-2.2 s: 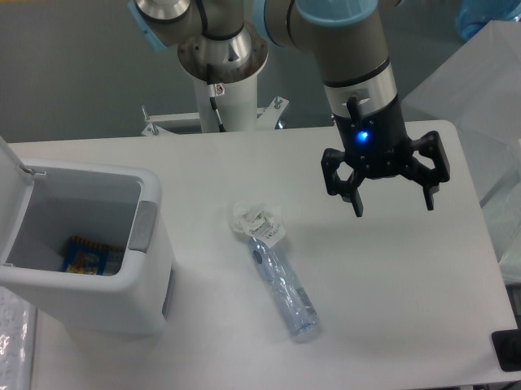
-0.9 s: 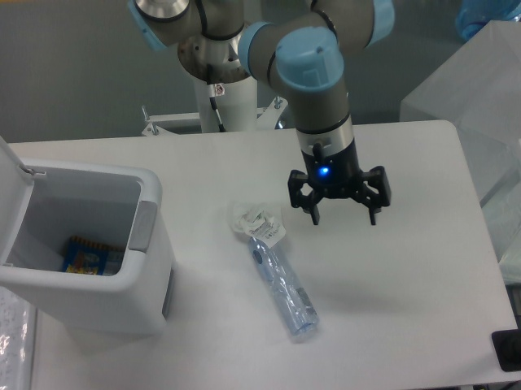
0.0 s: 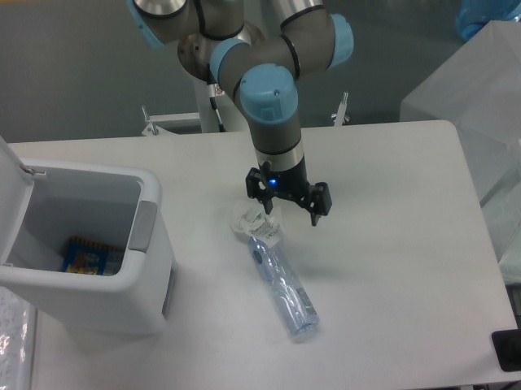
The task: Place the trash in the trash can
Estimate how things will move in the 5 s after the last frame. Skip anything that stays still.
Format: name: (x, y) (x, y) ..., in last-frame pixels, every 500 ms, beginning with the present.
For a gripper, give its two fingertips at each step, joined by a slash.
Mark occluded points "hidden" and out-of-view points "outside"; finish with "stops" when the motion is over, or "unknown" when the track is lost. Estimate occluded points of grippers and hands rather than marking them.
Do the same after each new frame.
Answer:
crumpled white wrapper: (258, 223) (258, 223) (258, 223) (258, 223) (258, 223) (259, 226) (260, 233) (261, 239) (243, 236) (201, 222) (160, 222)
gripper: (314, 222)/(271, 212) (289, 221)/(256, 199) (281, 218)/(248, 196) (275, 220)/(243, 198) (274, 219)/(243, 196) (266, 215)/(253, 206) (262, 213)/(262, 212) (270, 220)/(269, 220) (272, 225)/(270, 224) (244, 192)/(241, 191) (121, 184)/(118, 182)

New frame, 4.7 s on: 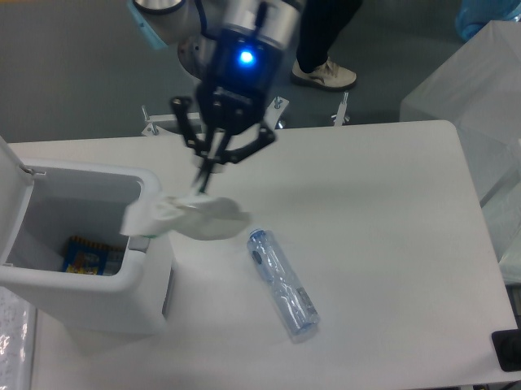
crumpled white wrapper: (187, 217) (146, 225) (105, 232) (91, 242) (100, 253) stops
gripper: (197, 186)/(194, 185) (95, 184)/(92, 183) (68, 186)/(63, 182) (99, 203)/(51, 169) (202, 208)/(142, 185) (312, 232)/(259, 231) (352, 280)/(309, 294) (343, 304)/(302, 318) (339, 310)/(297, 325) (333, 315)/(292, 329) (328, 317)/(287, 332)

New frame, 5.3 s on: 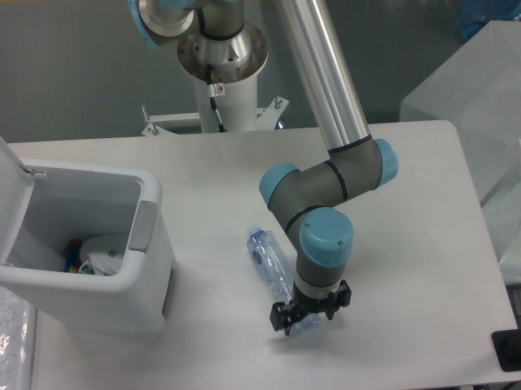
clear plastic bottle: (283, 284) (283, 284) (283, 284) (283, 283) (285, 280) (290, 277) (310, 283) (309, 284) (248, 266) (150, 256) (72, 250)
gripper: (328, 318)/(288, 332) (327, 318)/(288, 331) (324, 320)/(285, 333) (321, 320)/(287, 332) (319, 319)/(292, 328) (324, 318)/(296, 328) (356, 316)/(324, 328) (384, 330)/(343, 346) (293, 296)/(239, 303) (190, 290)/(129, 289) (78, 288)/(17, 281)

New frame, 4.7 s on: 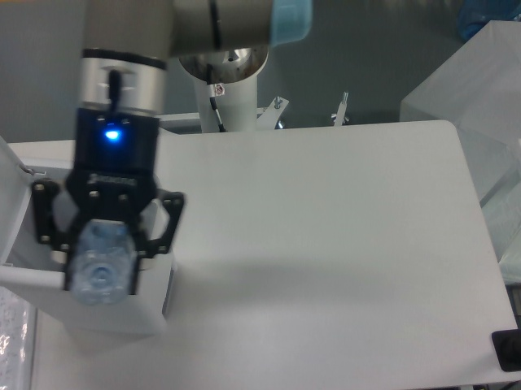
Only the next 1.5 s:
clear plastic bottle: (105, 253) (46, 248) (99, 234) (121, 235)
gripper: (139, 288)/(78, 284) (58, 287)/outside (63, 269)/outside (107, 251)/(31, 240)

